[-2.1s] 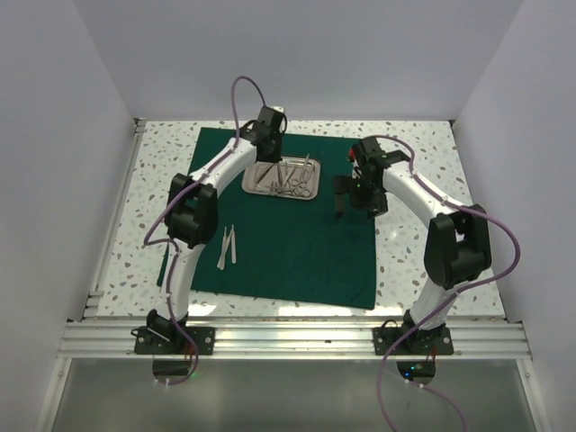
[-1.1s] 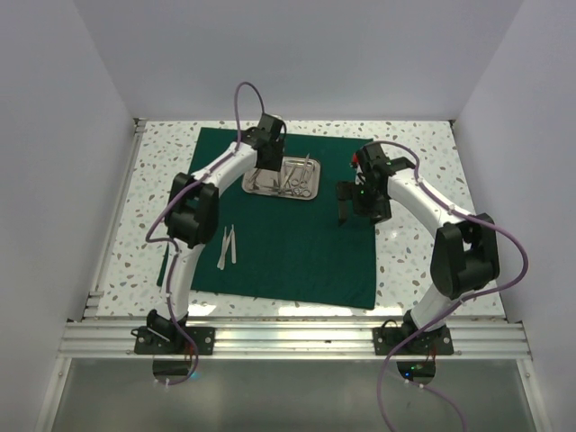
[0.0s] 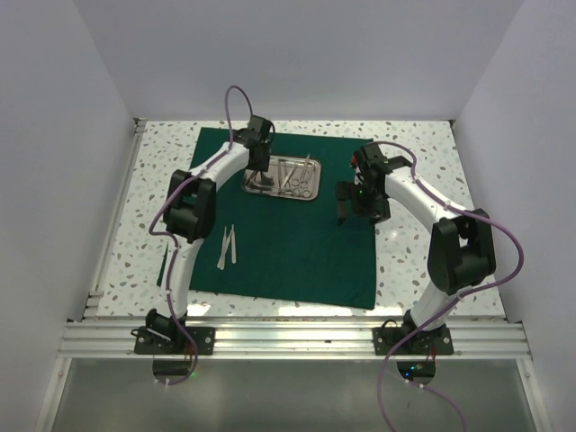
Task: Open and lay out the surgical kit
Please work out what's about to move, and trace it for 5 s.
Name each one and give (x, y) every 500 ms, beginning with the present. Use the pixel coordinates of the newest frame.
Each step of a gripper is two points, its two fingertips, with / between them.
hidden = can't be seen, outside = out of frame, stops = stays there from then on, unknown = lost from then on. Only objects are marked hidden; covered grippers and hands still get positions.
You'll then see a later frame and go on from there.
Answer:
thin steel tweezers: (253, 175) (253, 175) (252, 176) (250, 176) (252, 176) (254, 169) (257, 248) (261, 251) stops
robot's left gripper: (246, 166)/(261, 168) (247, 166)/(261, 168) (252, 166)/(266, 169) (253, 165)/(254, 165) (258, 168)/(258, 168) (256, 162)/(256, 162) (260, 243)/(260, 243) (266, 227)/(271, 227) (284, 174)/(288, 175) (275, 169)/(280, 170) (275, 172)/(285, 173)
robot's right gripper: (340, 225)/(369, 225) (340, 225)/(369, 225) (340, 225)/(369, 225) (340, 225)/(369, 226) (339, 224)/(367, 225) (335, 229)/(363, 230) (333, 237)/(360, 240) (332, 237)/(359, 241) (336, 235)/(364, 237) (343, 233)/(372, 234) (341, 228)/(369, 228)

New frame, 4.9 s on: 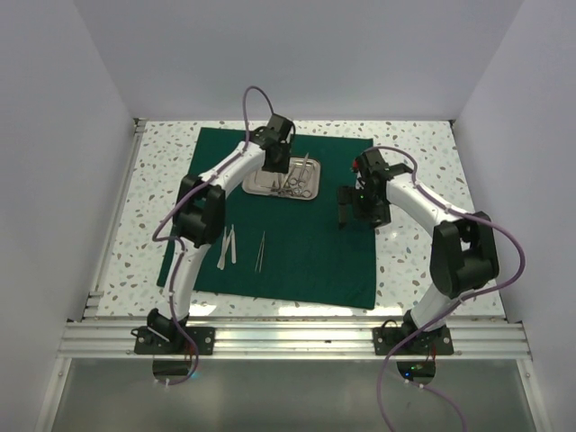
broad steel tweezers: (280, 175) (280, 175) (276, 176) (267, 209) (259, 234) (259, 243) (259, 247) stops
long ring-handled clamp: (301, 175) (307, 175) (307, 175) (307, 175) (307, 175) (307, 175) (307, 175) (307, 175) (307, 175) (305, 175) (289, 175)
robot's left gripper: (275, 170)/(285, 171) (278, 173)/(282, 173) (279, 171)/(279, 171) (272, 176)/(272, 176) (258, 241)/(258, 241) (256, 237)/(268, 239) (280, 178)/(291, 180) (290, 173)/(300, 176) (295, 177)/(304, 180) (297, 178)/(300, 178) (281, 171)/(283, 172)
robot's right gripper: (341, 228)/(370, 228) (340, 227)/(369, 228) (339, 228)/(367, 228) (333, 220)/(361, 222) (330, 229)/(357, 232) (331, 229)/(358, 232) (337, 222)/(365, 225) (346, 226)/(376, 226) stops

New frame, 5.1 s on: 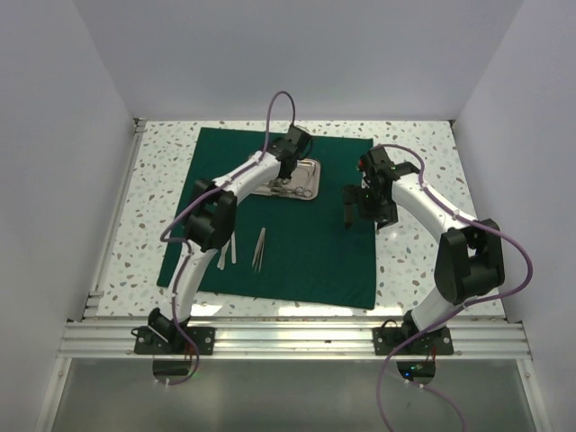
long steel tweezers: (280, 179) (267, 176) (242, 150) hidden (263, 163) hidden hidden (265, 178) (264, 179) (256, 178) (254, 178)
long ring-handled clamp: (286, 175) hidden (273, 202) stops
robot's left gripper: (276, 170)/(277, 171) (269, 174)/(270, 175) (240, 146)/(240, 147) (270, 146)/(271, 147) (272, 168)/(274, 169) (262, 175)/(278, 191) (263, 177)/(278, 189) (258, 178)/(263, 182) (257, 172)/(271, 181) (254, 167)/(269, 174) (262, 171)/(262, 171)
robot's right gripper: (347, 228)/(377, 228) (344, 230)/(373, 231) (340, 234)/(368, 235) stops

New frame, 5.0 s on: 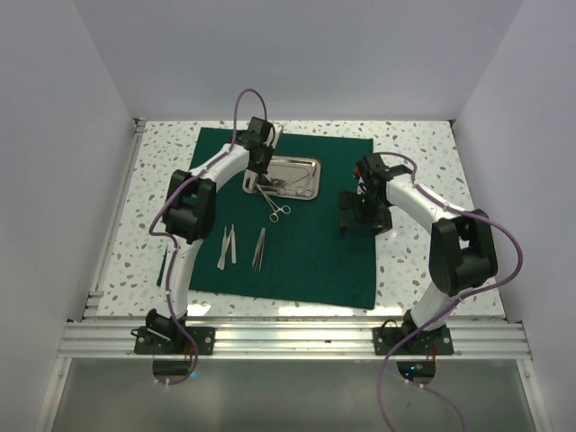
long steel tweezers: (254, 178) (254, 178) hidden hidden (257, 241) stops
long ring-handled clamp: (273, 202) (273, 202) (273, 202) (273, 202) (273, 202) (273, 202) (273, 202) (273, 202) (275, 202) (282, 204) (301, 222)
robot's left gripper: (262, 171)/(262, 171) (257, 167)/(257, 167) (255, 177)/(255, 177) (253, 234)/(253, 234) (258, 237)/(264, 237) (257, 218)/(266, 219) (236, 191)/(244, 191) (233, 193)/(241, 193) (229, 196)/(236, 197) (229, 200)/(235, 200) (233, 200)/(238, 201)
robot's right gripper: (343, 235)/(371, 236) (340, 233)/(368, 235) (326, 190)/(353, 194) (299, 168)/(325, 172) (282, 173)/(308, 176) (266, 187)/(291, 188) (258, 203)/(282, 200) (261, 203)/(285, 199) (274, 204)/(282, 201) (278, 203)/(280, 202) (302, 212)/(305, 210)

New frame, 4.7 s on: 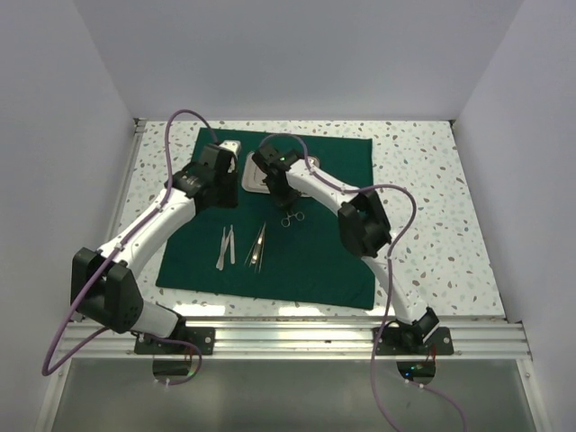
long ring-handled clamp: (287, 206) (313, 237) (305, 236) (301, 244) (300, 251) stops
steel scissors: hidden (292, 182) (292, 182) (292, 182) (292, 182) (292, 182) (292, 182) (291, 181) (288, 179) (283, 178) (278, 177)
robot's left gripper: (230, 200)/(236, 200) (237, 200)/(241, 200) (246, 189)/(248, 190) (245, 188)/(247, 188) (258, 154)/(263, 154) (279, 170)/(293, 174) (289, 175)/(302, 181) (286, 170)/(296, 175) (287, 169)/(292, 171) (284, 168)/(286, 169) (280, 168)/(281, 169)
robot's right gripper: (287, 207)/(290, 206) (317, 230)/(320, 229) (300, 237)/(303, 238) (298, 244)/(301, 244) (292, 248)/(320, 250) (346, 193)/(375, 201) (349, 203)/(379, 210) stops

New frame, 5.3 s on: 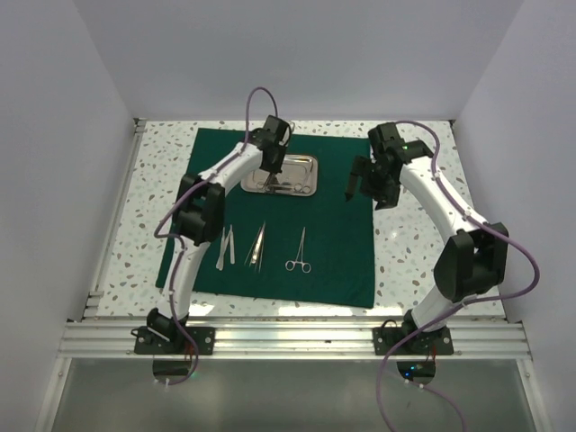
steel scissors: (273, 176) (276, 176) (295, 236) (301, 244) (307, 252) stops
small ring-handled forceps: (304, 178) (304, 178) (304, 178) (304, 178) (304, 178) (304, 178) (304, 178) (301, 175) (298, 175) (293, 176) (288, 173)
robot's left gripper: (273, 169)/(275, 170) (277, 165)/(279, 165) (301, 231)/(303, 231) (298, 229)/(315, 232) (292, 158)/(306, 161) (296, 171)/(309, 176) (298, 169)/(310, 174) (293, 165)/(301, 167) (299, 165)/(300, 165) (297, 167)/(297, 167) (291, 163)/(292, 164)
robot's right gripper: (348, 200)/(375, 208) (351, 193)/(378, 202) (359, 207)/(386, 216) (363, 214)/(390, 224) (365, 211)/(394, 220) stops

